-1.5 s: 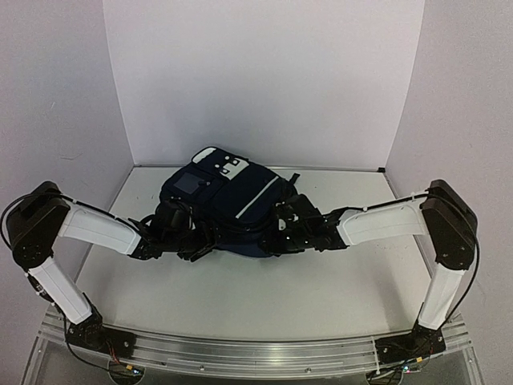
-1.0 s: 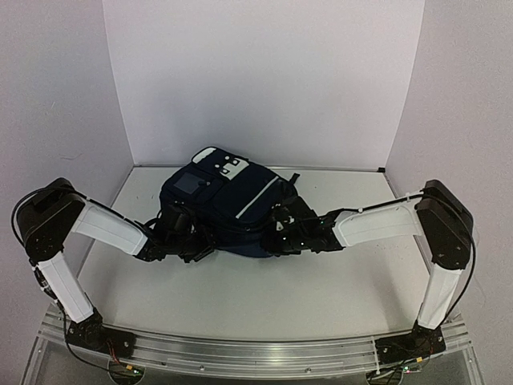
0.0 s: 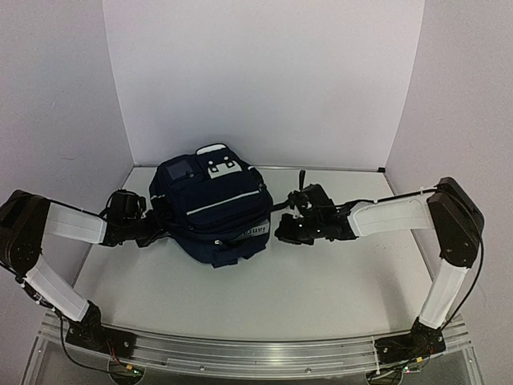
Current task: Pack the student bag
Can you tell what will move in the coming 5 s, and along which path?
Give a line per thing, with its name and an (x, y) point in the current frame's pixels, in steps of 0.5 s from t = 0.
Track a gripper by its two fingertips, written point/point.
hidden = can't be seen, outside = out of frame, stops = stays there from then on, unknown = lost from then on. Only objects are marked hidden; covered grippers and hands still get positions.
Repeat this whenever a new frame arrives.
navy backpack: (212, 205) (209, 205) (206, 205) (204, 205) (202, 205) (198, 201) (198, 197) (207, 189) (207, 189) (209, 184) (220, 171)
gray book with white spine: (226, 216) (222, 217) (219, 218) (217, 218) (214, 217) (210, 213) (208, 206) (213, 200) (212, 202) (211, 194) (213, 170)
left gripper: (169, 234)/(168, 232) (202, 228)/(195, 232) (234, 221)/(222, 232) (266, 227)/(253, 242) (259, 232)/(249, 242) (242, 221)/(238, 223) (230, 186)/(227, 187) (227, 163)/(223, 164) (226, 162)/(222, 163) (217, 148)/(215, 149) (198, 112)/(196, 114)
right gripper: (275, 232)/(278, 238) (275, 228)/(277, 233) (274, 224)/(276, 227) (282, 224)/(283, 227) (287, 226)/(288, 228) (285, 224)/(286, 226) (271, 210)/(271, 215) (250, 189)/(247, 202) (251, 198)/(248, 209) (253, 185)/(251, 190) (254, 133)/(254, 136)

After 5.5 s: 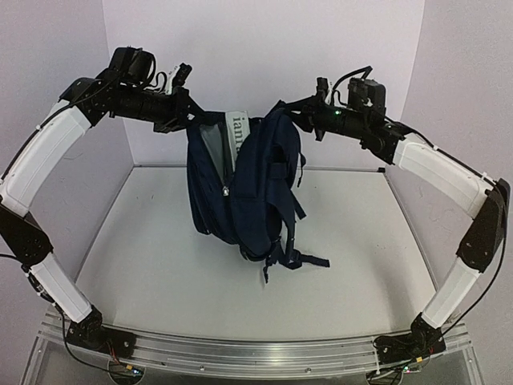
navy backpack: (244, 180) (243, 174) (241, 169) (241, 167) (240, 166) (236, 165) (236, 165) (239, 166) (241, 167) stops
gray book with white spine: (239, 160) (240, 160) (235, 157) (235, 155) (234, 153) (228, 152) (228, 151) (233, 153) (239, 154) stops
left gripper: (204, 112)/(203, 115) (204, 109)/(204, 111) (204, 106)/(204, 108) (205, 105)/(205, 108) (205, 104)/(204, 107) (200, 103)/(199, 105) (207, 101)/(206, 103) (223, 99)/(222, 101) (240, 97)/(239, 99) (235, 95)/(232, 102) (233, 98)/(226, 116)
right gripper: (281, 106)/(282, 109) (277, 99)/(280, 107) (310, 78)/(322, 95) (268, 104)/(273, 113) (240, 114)/(242, 119) (226, 107)/(227, 111) (225, 101)/(226, 105) (236, 96)/(238, 99) (248, 92)/(249, 94) (252, 90)/(253, 92) (256, 89)/(256, 91)

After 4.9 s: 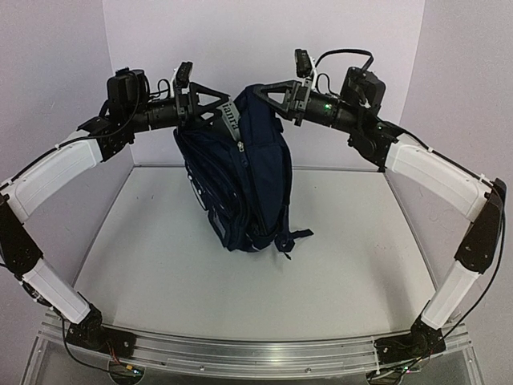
navy backpack: (240, 169) (242, 170) (246, 170) (252, 171) (253, 174) (244, 177) (245, 177) (253, 176) stops
gray book with white spine: (239, 156) (241, 157) (244, 157) (249, 158) (249, 159) (243, 162) (242, 160) (250, 157) stops
left gripper: (229, 97)/(222, 114) (242, 102)/(236, 120) (254, 94)/(250, 105) (253, 74)/(252, 77) (235, 68)/(235, 72) (224, 99)/(223, 102) (230, 110)/(229, 114) (249, 120)/(251, 128) (260, 139)/(263, 146) (257, 134)/(259, 139) (255, 122)/(256, 125)
right gripper: (255, 89)/(256, 91) (257, 88)/(258, 91) (263, 88)/(264, 91) (268, 89)/(269, 91) (268, 89)/(269, 92) (263, 88)/(264, 90) (260, 87)/(261, 90) (274, 88)/(275, 91) (280, 90)/(280, 93) stops

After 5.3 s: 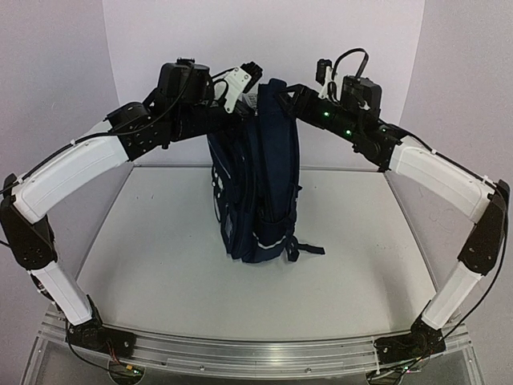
left gripper: (254, 113)/(255, 115) (240, 82)/(239, 85) (237, 82)/(232, 88) (232, 84)/(220, 95) (238, 92)/(230, 102) (244, 100)/(240, 110) (245, 104)/(243, 110) (243, 99)/(243, 102) (244, 101)/(243, 107) (241, 97)/(240, 103) (236, 88)/(236, 93)
right gripper: (277, 93)/(280, 99) (274, 109)/(289, 130) (259, 137)/(275, 155) (260, 141)/(275, 158) (264, 141)/(275, 158) (268, 140)/(276, 157) (269, 140)/(277, 157) stops

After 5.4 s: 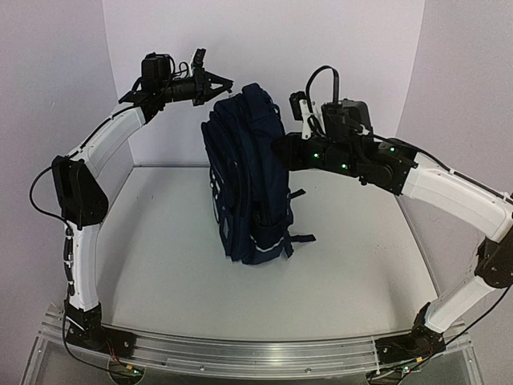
navy backpack: (248, 176) (246, 176) (244, 176) (245, 176) (248, 178) (255, 181) (259, 187) (262, 191) stops
left gripper: (232, 81)/(232, 84) (230, 84)/(229, 87) (227, 87)/(226, 91) (226, 89)/(226, 92) (228, 86)/(227, 89) (226, 90)/(225, 93) (213, 122)/(213, 125) (205, 146)/(204, 149) (198, 148)/(195, 154) (185, 133)/(174, 145) (171, 122)/(152, 139)
right gripper: (272, 144)/(279, 156) (255, 132)/(263, 145) (238, 120)/(247, 133) (228, 127)/(235, 143) (234, 136)/(240, 155) (261, 138)/(267, 157) (275, 142)/(280, 161) (285, 144)/(289, 163) (289, 134)/(293, 153) (301, 103)/(306, 123) (315, 79)/(321, 99)

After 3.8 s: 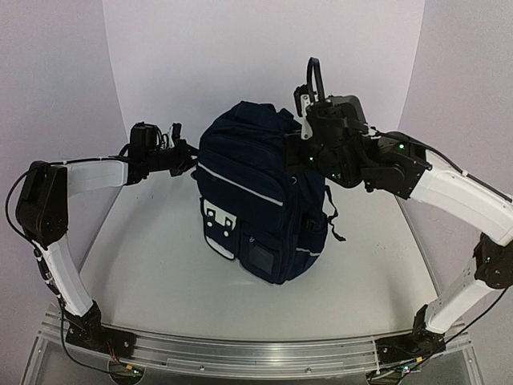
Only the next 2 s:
left gripper: (203, 152)/(202, 156) (190, 138)/(181, 148) (177, 123)/(160, 139) (145, 143)/(138, 161) (108, 176)/(116, 193)
right gripper: (285, 144)/(289, 163) (297, 113)/(302, 133) (309, 83)/(315, 103) (343, 110)/(345, 130) (384, 157)/(382, 178)

